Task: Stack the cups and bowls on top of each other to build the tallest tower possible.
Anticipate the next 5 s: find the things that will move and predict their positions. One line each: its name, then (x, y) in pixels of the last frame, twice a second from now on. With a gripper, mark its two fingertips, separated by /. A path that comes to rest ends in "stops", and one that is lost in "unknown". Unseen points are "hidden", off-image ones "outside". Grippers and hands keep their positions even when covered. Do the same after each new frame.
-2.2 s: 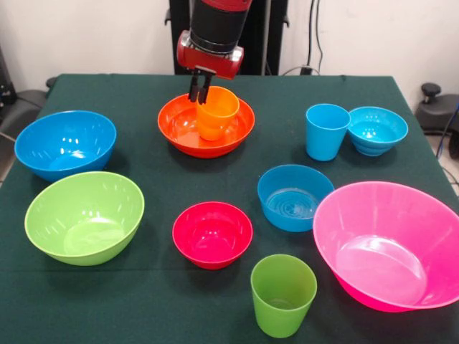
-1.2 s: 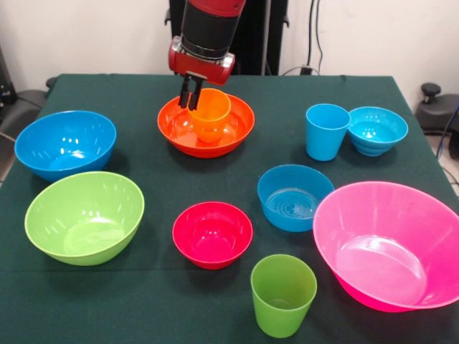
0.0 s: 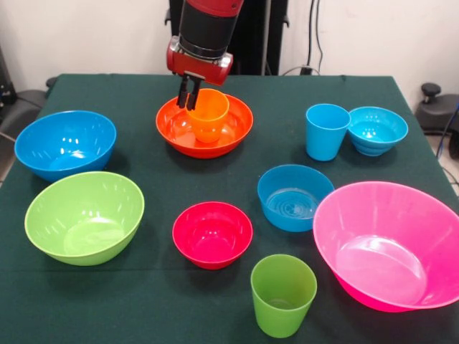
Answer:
gripper: (188, 110)/(188, 110) (188, 110)/(188, 110) (188, 110)/(188, 110) (188, 110)/(188, 110) (188, 110)/(188, 110) (188, 110)/(188, 110) (188, 110)/(188, 110) (189, 110)/(186, 109) (199, 113)/(176, 106) (199, 113)/(176, 106) (197, 109)/(174, 101)

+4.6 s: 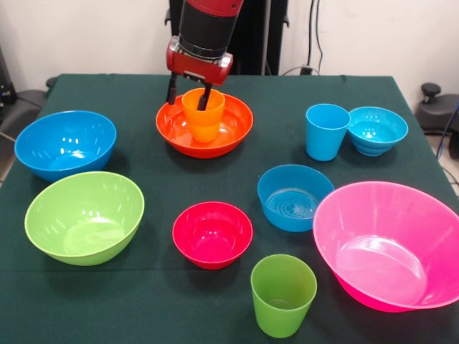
gripper: (199, 113)/(176, 106) (197, 111)/(175, 104) (192, 68)/(169, 58) (188, 32)/(164, 22) (183, 31)/(160, 21) (166, 64)/(144, 55) (163, 81)/(141, 73) (166, 78)/(146, 71) (164, 67)/(145, 60) (169, 69)/(150, 63) (166, 82)/(146, 77)

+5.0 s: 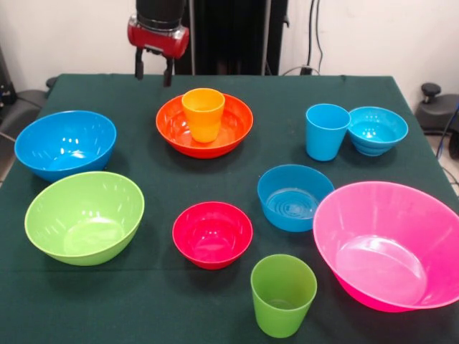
orange cup: (204, 115) (204, 115) (204, 115) (204, 115) (204, 115) (204, 115) (204, 115) (204, 115) (204, 115) (210, 113) (222, 105)
gripper: (165, 86)/(145, 81) (156, 100)/(135, 95) (154, 110)/(132, 105) (136, 129)/(115, 125) (124, 140)/(102, 136) (135, 142)/(113, 139) (140, 129)/(117, 126) (126, 84)/(103, 79) (146, 81)/(122, 76) (197, 91)/(174, 90) (228, 101)/(208, 101)

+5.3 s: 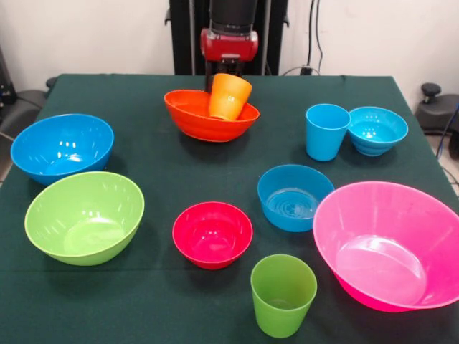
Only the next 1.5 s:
orange cup: (229, 97) (204, 109) (194, 113) (194, 113)
shallow orange bowl: (211, 116) (210, 125) stops
gripper: (234, 90)/(215, 90) (197, 49)/(176, 47) (152, 33)/(132, 28) (158, 46)/(136, 42)

